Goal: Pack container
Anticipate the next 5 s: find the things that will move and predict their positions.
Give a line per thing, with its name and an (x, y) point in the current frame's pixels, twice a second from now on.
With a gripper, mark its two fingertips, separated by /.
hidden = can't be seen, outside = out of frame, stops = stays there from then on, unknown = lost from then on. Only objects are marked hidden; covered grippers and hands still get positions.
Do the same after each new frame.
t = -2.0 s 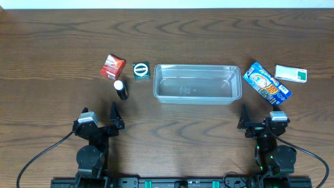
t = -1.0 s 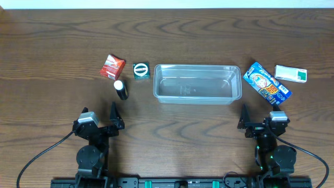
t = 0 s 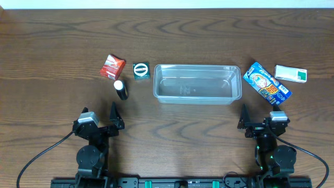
blue Kool Fever box: (267, 85) (267, 85) (267, 85) (267, 85) (267, 85) (267, 85) (267, 85) (267, 84) (270, 80) (271, 70) (230, 63)
robot's right gripper: (244, 105)/(272, 104) (244, 105)/(272, 104) (243, 105)/(271, 104) (242, 108)/(269, 108) (266, 75)/(301, 76) (275, 72)/(304, 77) (267, 70)/(289, 72) (263, 77)/(278, 78) (271, 80)/(271, 80) (286, 55)/(286, 55) (226, 58)/(226, 58)

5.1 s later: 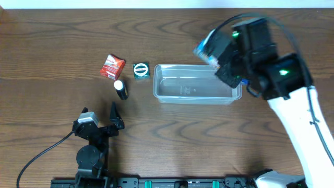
blue Kool Fever box: (222, 62) (213, 71) (214, 77) (210, 80) (211, 79) (213, 76) (212, 78) (211, 85) (212, 84) (212, 84) (212, 81)
robot's right gripper: (221, 63)/(221, 63) (212, 73)/(212, 73) (211, 76)/(211, 76) (208, 78)/(208, 78) (208, 76)/(208, 76) (210, 76)/(210, 72) (209, 78)/(210, 72) (207, 88)/(212, 84) (208, 85)/(212, 80) (207, 78)/(208, 70) (205, 72)/(205, 64)

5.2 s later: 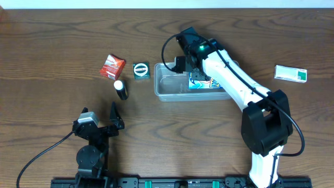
robot's right gripper: (203, 73)/(204, 65) (195, 85)/(205, 71) (198, 77)/(211, 67) (206, 74)/(209, 73) (209, 74)/(209, 74) (211, 75)/(211, 75) (210, 78)/(211, 78) (219, 76)/(219, 76) (218, 66)/(218, 66) (217, 63)/(217, 63) (216, 69)/(216, 69)

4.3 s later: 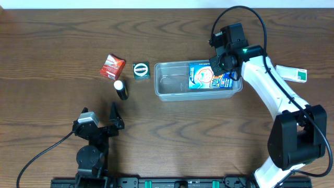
blue Kool Fever box: (211, 76) (210, 79) (209, 82) stops
robot's right gripper: (217, 64)/(217, 64) (216, 64)/(216, 64) (216, 69)/(216, 69) (235, 50)/(247, 47) (283, 58)/(304, 69) (284, 58)/(301, 74) (284, 71)/(298, 90) (286, 67)/(300, 85) (286, 64)/(300, 82) (285, 65)/(298, 83) (285, 80)/(292, 88)

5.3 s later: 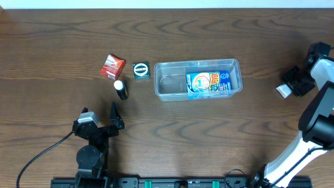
white and green box: (292, 84) (290, 86) (274, 64) (226, 68) (219, 81) (217, 82) stops
robot's left gripper: (87, 109)/(113, 103) (87, 109)/(113, 103) (87, 109)/(113, 103) (87, 109)/(113, 103) (87, 109)/(113, 103) (87, 109)/(113, 103) (87, 109)/(113, 103) (87, 109)/(113, 103) (87, 109)/(113, 103) (87, 109)/(113, 103) (97, 109)/(121, 106)
robot's right gripper: (285, 86)/(291, 93) (283, 85)/(289, 91) (262, 63)/(271, 69) (216, 75)/(227, 77) (211, 81)/(218, 86) (213, 77)/(216, 85) (214, 70)/(218, 87) (208, 65)/(218, 77) (237, 57)/(259, 69) (287, 70)/(307, 92) (286, 71)/(306, 93)

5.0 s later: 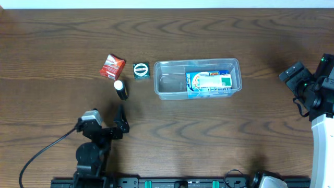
robot's left gripper: (97, 109)/(121, 106) (97, 81)/(124, 79) (100, 69)/(124, 71) (101, 61)/(124, 64) (103, 72)/(124, 71) (103, 69)/(124, 69) (103, 65)/(124, 69) (102, 55)/(122, 64) (105, 56)/(123, 68) (106, 58)/(123, 71) (107, 63)/(124, 73)

